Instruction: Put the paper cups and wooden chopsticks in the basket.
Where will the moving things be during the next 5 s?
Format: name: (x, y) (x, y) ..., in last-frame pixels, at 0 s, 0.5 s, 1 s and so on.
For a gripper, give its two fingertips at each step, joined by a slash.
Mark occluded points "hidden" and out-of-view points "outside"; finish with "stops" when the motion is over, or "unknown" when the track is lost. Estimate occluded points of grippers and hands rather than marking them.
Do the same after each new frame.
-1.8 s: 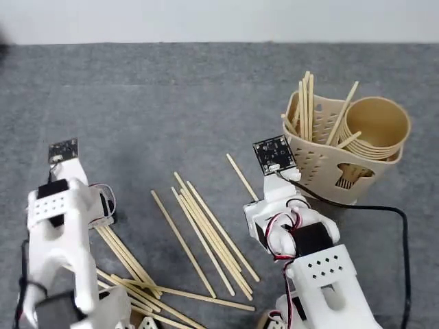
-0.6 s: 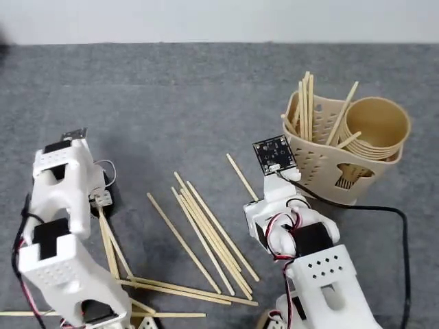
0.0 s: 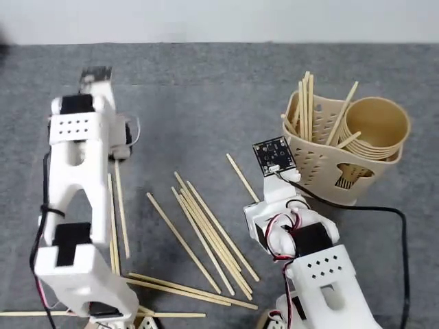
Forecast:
wooden chopstick: (121, 200) (156, 110) (226, 21) (298, 45) (307, 110) (307, 115) (307, 120) stops
wooden chopstick: (217, 241) (217, 241) (217, 241) (217, 241) (217, 241) (217, 241) (217, 241) (217, 241) (219, 237) (220, 226) (221, 212)
wooden chopstick: (208, 221) (208, 221) (208, 221) (208, 221) (208, 221) (208, 221) (208, 221) (208, 221) (212, 220) (212, 208) (208, 190)
wooden chopstick: (223, 231) (223, 231) (223, 231) (222, 232) (222, 232) (222, 232) (222, 232) (222, 232) (225, 231) (226, 222) (225, 209)
left gripper: (113, 160)/(121, 160) (151, 93)/(160, 92) (214, 0)/(225, 0) (292, 10)/(303, 12) (280, 55)/(316, 65) (181, 103)/(212, 107) (82, 152)/(109, 148) (56, 194)/(78, 187) (67, 213)/(88, 206) stops
right gripper: (262, 222)/(274, 217) (261, 230)/(272, 224) (265, 238)/(275, 231) (265, 239)/(275, 232) (265, 239)/(275, 232) (247, 235)/(259, 227) (229, 232)/(244, 223) (209, 231)/(226, 221) (205, 227)/(220, 218) (208, 215)/(220, 208) (208, 200)/(218, 194)

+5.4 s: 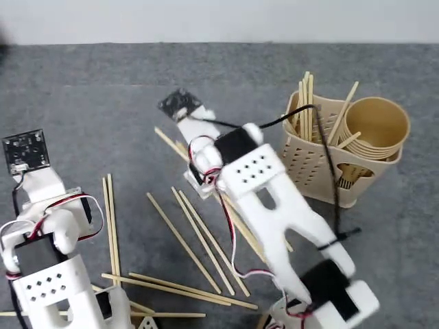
wooden chopstick: (221, 202) (256, 154) (290, 107) (325, 60) (320, 76) (309, 109) (304, 126) (303, 127) (302, 128) stops
wooden chopstick: (204, 175) (245, 131) (286, 86) (327, 41) (322, 59) (309, 100) (304, 119) stops
wooden chopstick: (224, 199) (228, 194) (233, 190) (238, 185) (240, 185) (239, 185) (239, 185) (239, 185) (239, 185) (233, 184) (222, 182)
right gripper: (208, 188)/(216, 182) (245, 133)/(255, 129) (283, 77)/(293, 75) (320, 22)/(332, 22) (315, 50)/(326, 50) (300, 67)/(321, 66) (281, 91)/(306, 88) (260, 130)/(282, 125) (239, 169)/(258, 162) (225, 182)/(239, 175) (214, 177)/(224, 171)

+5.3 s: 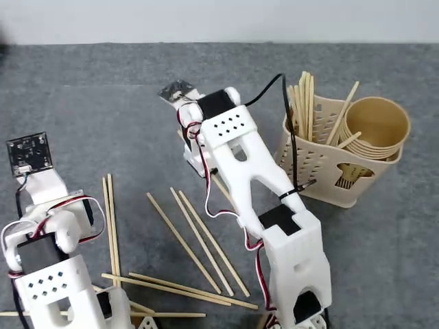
wooden chopstick: (114, 230) (114, 230) (114, 230) (114, 230) (114, 230) (114, 230) (114, 230) (114, 230) (112, 231) (126, 230) (128, 231)
wooden chopstick: (110, 233) (110, 233) (110, 233) (110, 233) (110, 233) (110, 233) (110, 233) (110, 233) (108, 231) (119, 228) (121, 228)
wooden chopstick: (216, 180) (224, 123) (317, 38) (321, 58) (314, 114) (313, 125) stops
left gripper: (71, 218)/(91, 211) (71, 219)/(92, 212) (71, 219)/(92, 212) (71, 219)/(92, 212) (71, 219)/(92, 212) (74, 204)/(98, 199) (83, 202)/(109, 200) (94, 204)/(119, 204) (109, 195)/(119, 196) (125, 178)/(134, 178) (123, 186)/(138, 189)
right gripper: (208, 174)/(215, 169) (225, 134)/(235, 129) (313, 32)/(322, 31) (316, 58)/(326, 58) (295, 106)/(315, 103) (267, 194)/(285, 188) (258, 212)/(275, 207) (256, 210)/(271, 206) (258, 203)/(272, 202) stops

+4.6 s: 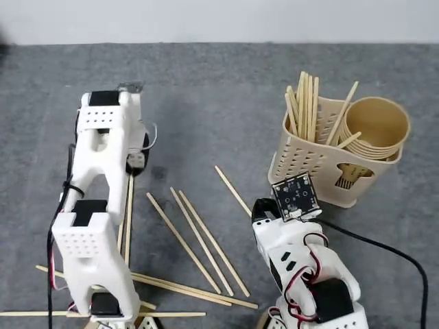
wooden chopstick: (128, 230) (128, 231) (127, 230) (123, 227) (118, 224) (126, 194) (150, 125) (200, 27) (311, 36) (328, 94) (322, 151)
wooden chopstick: (121, 228) (121, 228) (120, 227) (118, 225) (115, 223) (122, 195) (145, 130) (197, 29) (307, 37) (325, 93) (321, 147)
wooden chopstick: (167, 287) (167, 287) (167, 286) (167, 285) (167, 283) (169, 282) (174, 282) (180, 276) (184, 270) stops
left gripper: (128, 174)/(136, 175) (122, 189)/(138, 192) (118, 198)/(137, 203) (117, 199)/(132, 203) (116, 200)/(128, 203) (123, 180)/(133, 181) (143, 127)/(153, 127) (193, 15)/(206, 18) (301, 32)/(316, 38) (283, 49)/(306, 57) (215, 70)/(245, 77)
right gripper: (258, 200)/(272, 199) (258, 201)/(272, 200) (258, 202)/(272, 201) (258, 202)/(272, 201) (258, 202)/(272, 201) (258, 203)/(272, 202) (258, 205)/(272, 204) (247, 221)/(259, 216) (242, 228)/(254, 222) stops

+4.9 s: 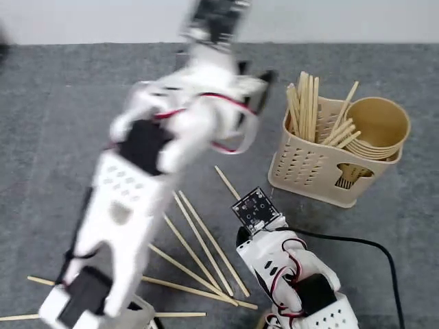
wooden chopstick: (185, 243) (185, 243) (185, 243) (185, 243) (185, 243) (181, 246) (176, 251) (170, 257) (168, 258) stops
wooden chopstick: (202, 241) (202, 241) (202, 241) (202, 241) (203, 240) (201, 243) (194, 248) (188, 253) (192, 252) (198, 250) (199, 250)
wooden chopstick: (215, 243) (215, 243) (215, 243) (215, 243) (213, 245) (210, 249) (205, 253) (201, 257) (201, 254) (204, 250) (213, 245)
left gripper: (244, 63)/(274, 72) (100, 97)/(130, 99) (49, 152)/(73, 143) (52, 173)/(72, 164) (52, 177)/(71, 169) (49, 179)/(68, 171) (44, 183)/(62, 174) (39, 187)/(56, 178) stops
right gripper: (241, 229)/(253, 223) (235, 225)/(248, 219) (209, 248)/(225, 237) (196, 242)/(216, 230) (196, 239)/(210, 230) (195, 242)/(207, 234) (191, 249)/(204, 239) (187, 256)/(202, 244) (188, 254)/(200, 243) (189, 250)/(198, 241) (200, 241)/(207, 234)

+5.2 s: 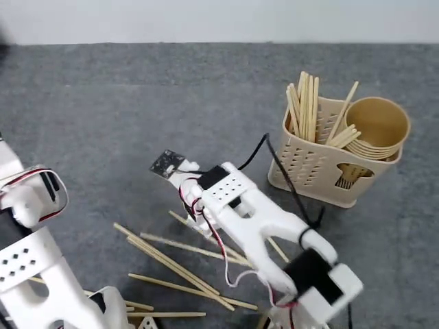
wooden chopstick: (199, 250) (201, 249) (201, 249) (203, 248) (206, 237) (207, 219) (210, 189) (256, 92) (320, 53) (318, 93) (316, 123)
wooden chopstick: (218, 243) (223, 233) (228, 230) (232, 232) (230, 233) (219, 226) (219, 193) (253, 83) (318, 41) (314, 79) (310, 122)
right gripper: (208, 236)/(214, 230) (209, 245)/(219, 234) (208, 257)/(222, 241) (207, 258)/(221, 242) (209, 246)/(219, 234) (212, 229)/(219, 222) (216, 200)/(224, 194) (257, 103)/(269, 99) (313, 45)/(327, 44) (303, 89)/(319, 87) (276, 128)/(305, 123)

